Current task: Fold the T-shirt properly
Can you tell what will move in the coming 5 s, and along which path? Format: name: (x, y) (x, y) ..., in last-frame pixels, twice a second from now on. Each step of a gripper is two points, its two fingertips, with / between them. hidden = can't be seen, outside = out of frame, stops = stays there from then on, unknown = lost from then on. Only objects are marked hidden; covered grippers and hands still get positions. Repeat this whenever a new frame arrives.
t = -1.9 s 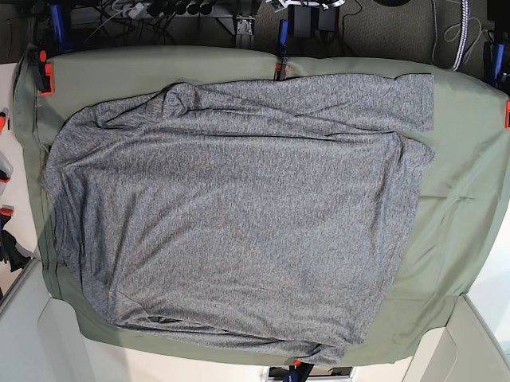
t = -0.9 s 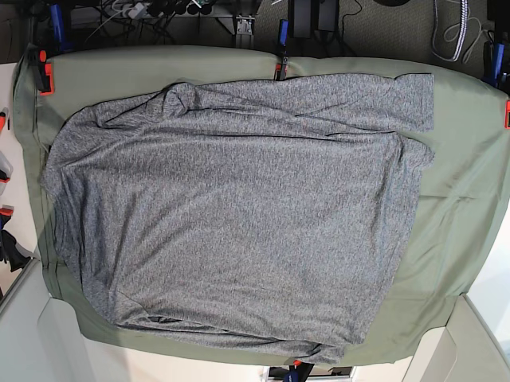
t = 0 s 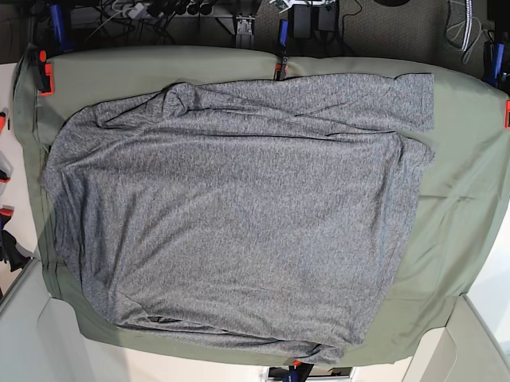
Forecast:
grey long-sleeved T-shirt: (236, 213) (236, 213) (236, 213) (236, 213) (236, 213) (236, 213) (236, 213) (236, 213) (235, 213) (233, 235) (236, 244)
robot's left gripper: outside (328, 2)/outside (372, 35)/(351, 24) (437, 74)/(408, 67) (456, 104)/(430, 105) (438, 108)/(414, 110) (437, 107)/(412, 109) (411, 103)/(409, 102) (414, 105)/(412, 104) (444, 172)/(443, 172) (424, 180)/(410, 177)
robot's right gripper: outside outside (126, 39)/(96, 48) (99, 106)/(68, 99) (88, 118)/(60, 104) (90, 123)/(63, 108) (93, 134)/(67, 119) (95, 131)/(71, 119) (79, 131)/(78, 131) (62, 176)/(61, 175) (76, 196)/(75, 195)

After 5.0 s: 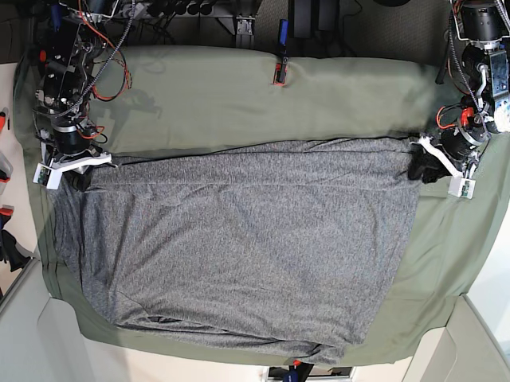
grey long-sleeved T-shirt: (236, 244) (236, 244) (235, 244) (234, 244) (234, 244) (234, 244) (234, 254) (233, 265) stops
robot's left gripper: (424, 180)/(410, 177) (452, 172)/(436, 170) (435, 130)/(420, 130) (416, 149)/(398, 148) (417, 153)/(404, 153) (429, 163)/(428, 164) (435, 206)/(433, 206) (416, 231)/(414, 232) (436, 240)/(420, 240) (408, 185)/(393, 187) (408, 187)/(394, 191)
robot's right gripper: (76, 196)/(75, 195) (88, 201)/(70, 191) (74, 171)/(57, 159) (70, 166)/(53, 152) (73, 178)/(56, 163) (63, 171)/(63, 170) (60, 207)/(59, 206) (69, 213)/(69, 212) (74, 225)/(57, 213) (66, 196)/(50, 182) (75, 204)/(60, 190)

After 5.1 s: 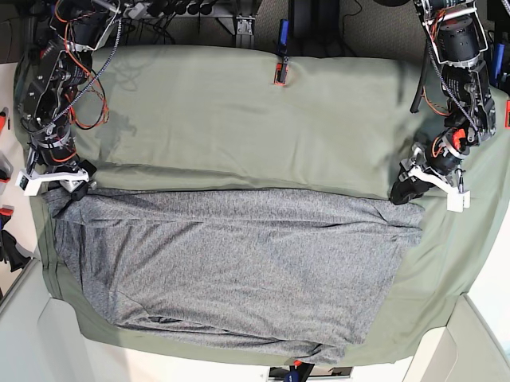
grey long-sleeved T-shirt: (233, 267) (233, 267) (233, 267) (238, 257) (251, 232) (260, 196) (257, 192) stops
robot's left gripper: (408, 191)/(394, 196) (409, 205)/(395, 211) (406, 213)/(403, 214) (409, 208)/(407, 208) (453, 171)/(451, 172) (472, 129)/(471, 129) (473, 127)/(462, 127) (485, 129)/(470, 131) (490, 166)/(474, 165) (453, 203)/(430, 197) (448, 249)/(427, 251)
robot's right gripper: (74, 205)/(59, 190) (72, 207)/(57, 192) (80, 221)/(66, 206) (73, 206)/(72, 205) (68, 168)/(67, 167) (66, 120)/(65, 120) (69, 123)/(61, 120) (67, 133)/(49, 124) (45, 193)/(27, 183) (47, 224)/(32, 213) (96, 220)/(79, 213)

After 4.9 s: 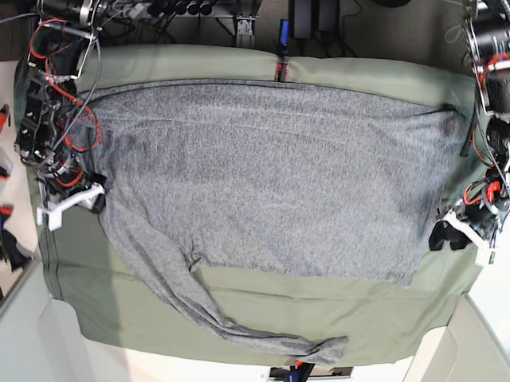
grey long-sleeved T-shirt: (257, 189) (257, 189) (257, 189) (257, 189) (257, 189) (258, 189) (258, 188) (257, 180) (256, 170) (252, 160) (250, 158)
robot's left gripper: (453, 245)/(432, 245) (443, 249)/(422, 255) (417, 250)/(395, 255) (417, 249)/(395, 253) (417, 250)/(395, 254) (410, 249)/(403, 250) (414, 254)/(412, 254) (414, 248)/(412, 247) (440, 228)/(438, 228) (451, 206)/(449, 205) (456, 201)/(444, 198)
robot's right gripper: (94, 220)/(77, 213) (95, 220)/(78, 212) (96, 221)/(80, 214) (92, 230)/(75, 222) (105, 232)/(89, 225) (139, 235)/(123, 231) (123, 233)/(122, 233) (111, 221)/(109, 221) (98, 213)/(97, 213) (88, 194)/(86, 194) (95, 199)/(73, 198)

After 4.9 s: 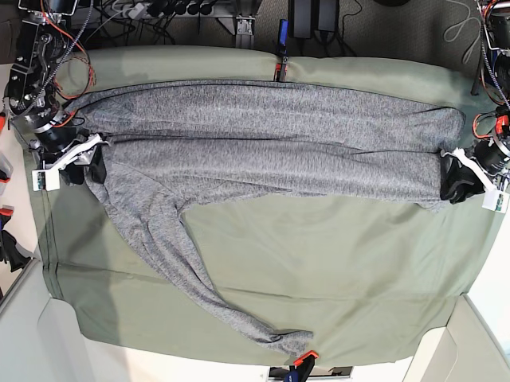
grey long-sleeved T-shirt: (250, 158) (250, 158) (250, 158) (252, 157) (253, 155) (256, 150) (256, 150) (256, 150) (257, 150) stops
robot's left gripper: (454, 200)/(445, 197) (456, 200)/(444, 197) (456, 200)/(444, 197) (454, 198)/(443, 195) (449, 199)/(437, 196) (448, 200)/(437, 198) (446, 198)/(435, 196) (445, 199)/(435, 197) (445, 199)/(435, 197) (449, 203)/(433, 201) (438, 230)/(420, 227)
robot's right gripper: (95, 192)/(78, 192) (97, 257)/(74, 253) (148, 261)/(127, 258) (166, 255)/(162, 255) (178, 266)/(177, 266) (180, 221)/(168, 222) (161, 272)/(133, 271) (228, 267)/(202, 266) (259, 266)/(258, 266) (328, 216)/(327, 217) (333, 218)/(307, 234)

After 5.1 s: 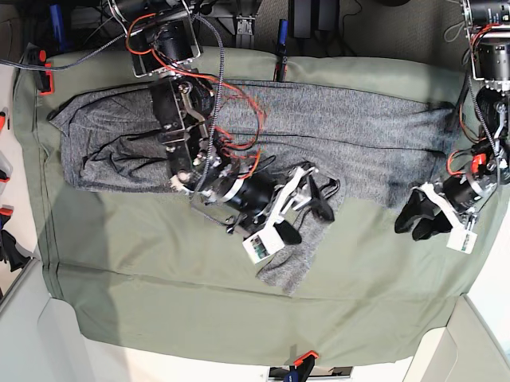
robot's left gripper: (417, 235)/(399, 228) (334, 269)/(313, 259) (295, 258)/(280, 251) (343, 263)/(342, 263) (404, 200)/(403, 200) (416, 168)/(407, 166) (480, 173)/(458, 175) (472, 141)/(454, 147) (458, 136)/(442, 143) (434, 148)/(420, 154) (415, 169)/(397, 171)
robot's right gripper: (319, 236)/(290, 252) (175, 250)/(148, 252) (114, 212)/(92, 207) (111, 210)/(88, 206) (109, 213)/(85, 208) (109, 214)/(85, 209) (109, 214)/(85, 210) (113, 215)/(89, 210) (118, 215)/(94, 212) stops

